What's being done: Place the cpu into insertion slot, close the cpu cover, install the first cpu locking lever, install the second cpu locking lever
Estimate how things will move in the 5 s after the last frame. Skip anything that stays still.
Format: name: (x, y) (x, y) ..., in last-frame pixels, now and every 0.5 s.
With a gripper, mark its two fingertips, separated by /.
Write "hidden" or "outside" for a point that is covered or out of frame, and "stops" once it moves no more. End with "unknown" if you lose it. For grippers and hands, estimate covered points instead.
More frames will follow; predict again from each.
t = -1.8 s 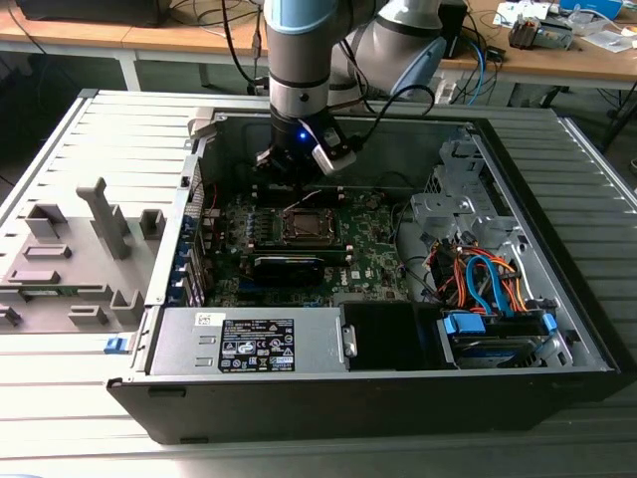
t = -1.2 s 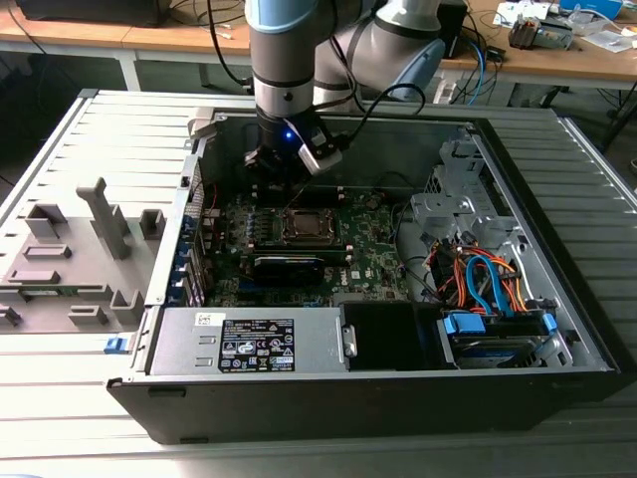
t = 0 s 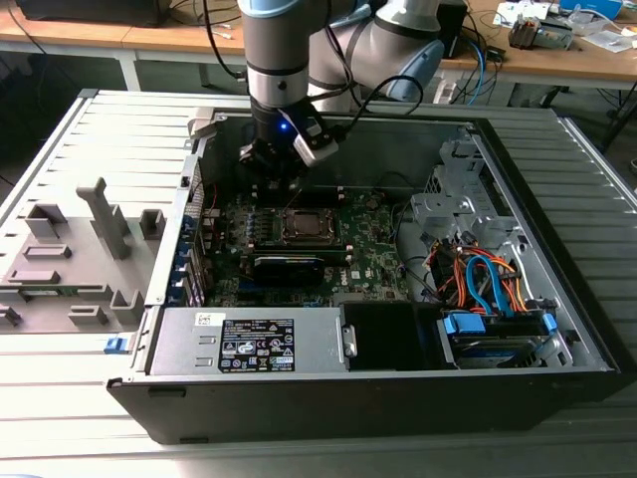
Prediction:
gripper: (285, 195)/(284, 195) (285, 200)/(284, 200) (284, 201)/(284, 201) (281, 202)/(280, 202) (280, 202)/(280, 202) (282, 201)/(282, 201) (283, 201)/(283, 201) (285, 201)/(285, 201) (289, 203)/(288, 203) (293, 205)/(293, 205) (299, 208)/(299, 208)

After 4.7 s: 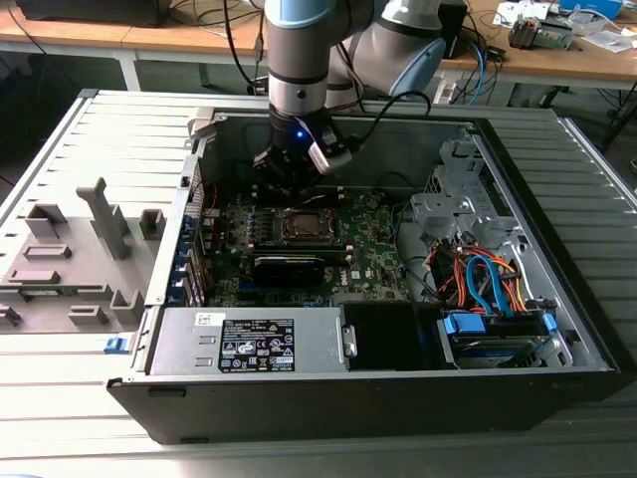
gripper: (295, 206)/(295, 206) (301, 209)/(301, 209) (304, 210)/(304, 210) (309, 212)/(308, 212) (313, 213)/(313, 213) (316, 204)/(315, 204) (307, 204)/(307, 204) (307, 207)/(307, 207) (307, 209)/(307, 209) (310, 209)/(310, 209) (313, 209)/(313, 209)

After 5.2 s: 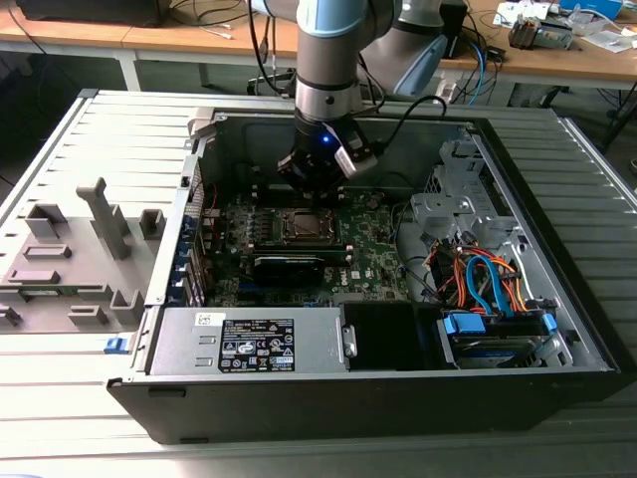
gripper: (315, 209)/(314, 209) (318, 209)/(317, 209) (318, 206)/(318, 206) (318, 205)/(317, 206) (314, 207)/(313, 207) (314, 208)/(313, 208) (313, 210)/(313, 210) (314, 209)/(313, 209) (314, 202)/(314, 202) stops

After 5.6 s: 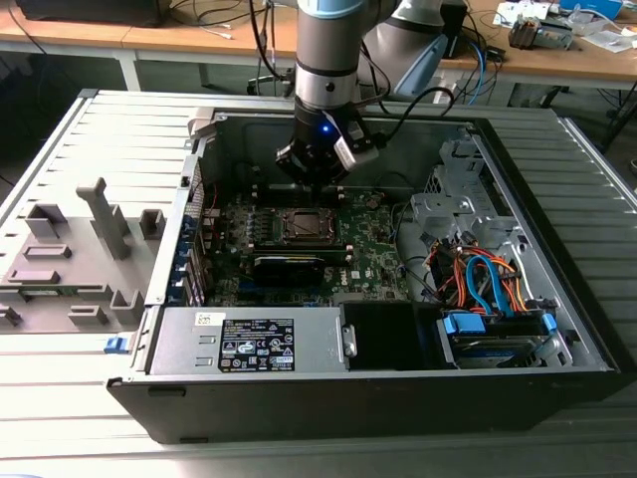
gripper: (315, 203)/(315, 203) (315, 206)/(314, 206) (315, 207)/(315, 207) (316, 209)/(315, 209) (317, 213)/(316, 213) (318, 215)/(318, 215) (319, 210)/(318, 209) stops

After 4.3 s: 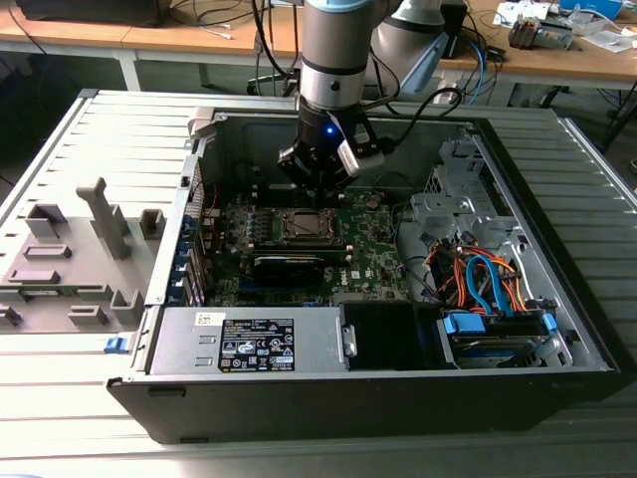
gripper: (319, 208)/(319, 208) (319, 209)/(319, 209) (321, 216)/(320, 216) (328, 226)/(328, 226) (328, 233)/(328, 233) (327, 237)/(326, 237) (318, 239)/(317, 239) (305, 242)/(304, 242) (299, 242)/(299, 242) (292, 238)/(292, 238) (290, 243)/(289, 243)

